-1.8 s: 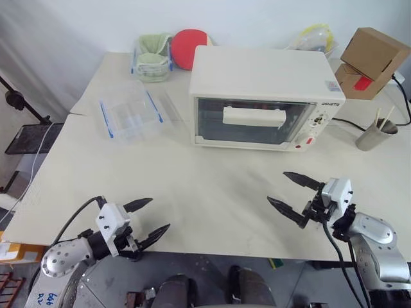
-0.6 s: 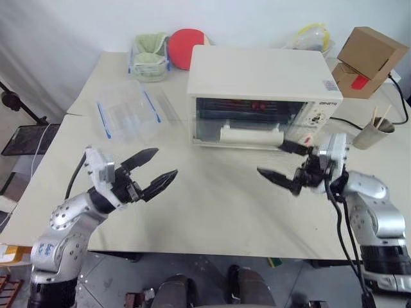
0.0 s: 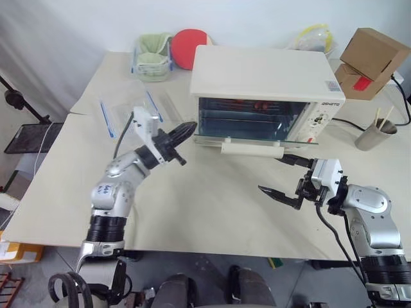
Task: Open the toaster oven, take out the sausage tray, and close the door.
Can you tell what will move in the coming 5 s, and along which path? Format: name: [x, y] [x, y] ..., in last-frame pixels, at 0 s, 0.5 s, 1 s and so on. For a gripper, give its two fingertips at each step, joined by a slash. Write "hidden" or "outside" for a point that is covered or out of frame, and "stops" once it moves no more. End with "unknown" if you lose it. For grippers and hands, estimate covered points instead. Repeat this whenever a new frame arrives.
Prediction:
glass toaster oven door: [252, 144] [252, 157] [246, 168] [239, 171] [237, 170] [236, 169] [235, 168] [238, 168] [240, 169] stops
metal baking tray: [248, 102] [252, 103] [250, 103] [245, 101] [242, 100] [241, 99] [240, 98] [245, 115] [250, 137] [253, 154] [243, 157]
red sausage: [234, 99] [237, 100] [236, 100] [231, 99] [228, 98] [226, 97] [225, 96] [225, 112] [230, 133] [233, 148] [225, 151]
red sausage: [258, 101] [262, 102] [261, 102] [256, 101] [254, 100] [253, 99] [253, 99] [260, 116] [267, 139] [269, 153] [255, 153]
red sausage: [266, 101] [270, 102] [268, 102] [263, 101] [261, 100] [260, 100] [260, 99] [268, 118] [276, 141] [279, 155] [270, 154]
left gripper: [196, 123]/[197, 124] [209, 137]/[210, 140] [212, 158]/[213, 161] [193, 163]/[204, 174] [184, 148]/[201, 165] [189, 129]/[207, 146] [194, 111]/[212, 128] [195, 110]/[212, 125] [191, 120]/[207, 132] [187, 138]/[197, 141] [197, 144]/[200, 149]
right gripper: [274, 157]/[258, 186] [306, 186]/[286, 211] [312, 161]/[286, 186] [277, 118]/[253, 146] [251, 106]/[234, 129] [242, 105]/[232, 120] [233, 104]/[230, 112] [236, 124]/[236, 129] [241, 147]/[242, 154] [244, 163]/[246, 171] [237, 168]/[238, 174]

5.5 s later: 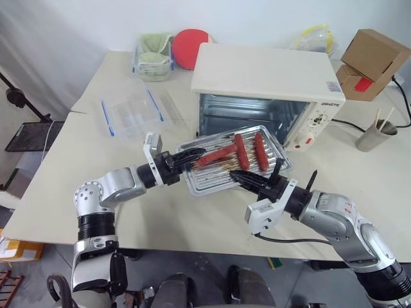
glass toaster oven door: [241, 171] [241, 171] [240, 170] [240, 169] [238, 165] [242, 131] [251, 121] [247, 121] [254, 121] [260, 122] [255, 121]
metal baking tray: [234, 160] [231, 164] [209, 167] [168, 181] [138, 187] [124, 196] [138, 201] [171, 181] [214, 190] [241, 198] [238, 202]
red sausage: [216, 155] [216, 157] [197, 162] [162, 176] [137, 185] [117, 198] [129, 203] [172, 180] [224, 192] [255, 203] [253, 208]
red sausage: [241, 152] [237, 156] [216, 158] [179, 168] [150, 171] [125, 186] [138, 194] [186, 173] [235, 189] [265, 203] [264, 209]
red sausage: [261, 152] [250, 154] [223, 156] [185, 165] [156, 167] [138, 179] [153, 187] [193, 171] [243, 191] [274, 207] [272, 211]
left gripper: [206, 150]/[203, 156] [204, 157]/[202, 162] [183, 161]/[180, 166] [144, 180]/[142, 186] [116, 194]/[117, 200] [102, 205]/[103, 210] [115, 203]/[114, 209] [147, 177]/[145, 183] [190, 179]/[187, 183] [219, 180]/[215, 184] [215, 183]/[211, 186]
right gripper: [230, 172]/[231, 176] [230, 173]/[232, 187] [257, 171]/[253, 186] [290, 179]/[289, 183] [283, 178]/[284, 180] [290, 138]/[289, 141] [294, 146]/[284, 167] [305, 179]/[291, 208] [324, 199]/[308, 232] [336, 209]/[319, 244] [334, 204]/[316, 239]

